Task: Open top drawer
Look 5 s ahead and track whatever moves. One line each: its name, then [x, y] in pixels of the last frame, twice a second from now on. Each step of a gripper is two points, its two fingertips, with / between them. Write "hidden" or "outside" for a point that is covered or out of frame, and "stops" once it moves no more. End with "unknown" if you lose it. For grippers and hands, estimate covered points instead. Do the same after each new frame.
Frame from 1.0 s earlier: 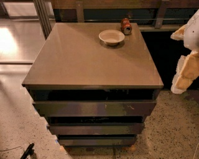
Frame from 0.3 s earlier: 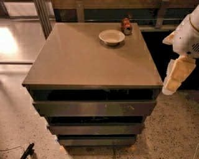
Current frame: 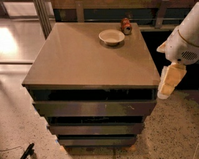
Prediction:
robot gripper: [157, 50]/[161, 97] [154, 51]/[159, 98] [159, 59]/[165, 107] [163, 70]/[170, 120] [160, 79]/[170, 131] [155, 92]/[167, 143] [144, 110]/[162, 158] [141, 108]/[160, 158] [130, 100]/[143, 148] [126, 103]/[139, 148] [117, 105]/[128, 146]

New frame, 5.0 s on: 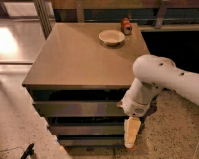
grey top drawer: [94, 104] [94, 104] [94, 104] [94, 104] [94, 106] [94, 109] [94, 112] [94, 114] [93, 120] [93, 123] [93, 125]
blue chip bag: hidden hidden hidden hidden hidden [117, 99] [118, 104] [119, 108] [120, 116] [120, 122] [121, 124]
orange fruit: hidden hidden hidden hidden hidden hidden hidden hidden [79, 94] [79, 97] [78, 99]
brown chip bag: hidden hidden hidden hidden hidden hidden hidden hidden [113, 91] [114, 95] [114, 97]
white bowl: hidden hidden hidden hidden hidden hidden hidden hidden [63, 85] [62, 90] [62, 91]
robot gripper: [117, 105]/[128, 146] [115, 101]/[125, 141] [112, 96]/[119, 131] [111, 97]/[118, 133] [111, 100]/[120, 136] [113, 105]/[125, 142] [118, 111]/[133, 151] [122, 116]/[140, 157] [129, 126]/[151, 158] [135, 133]/[161, 158] [138, 136]/[165, 158]

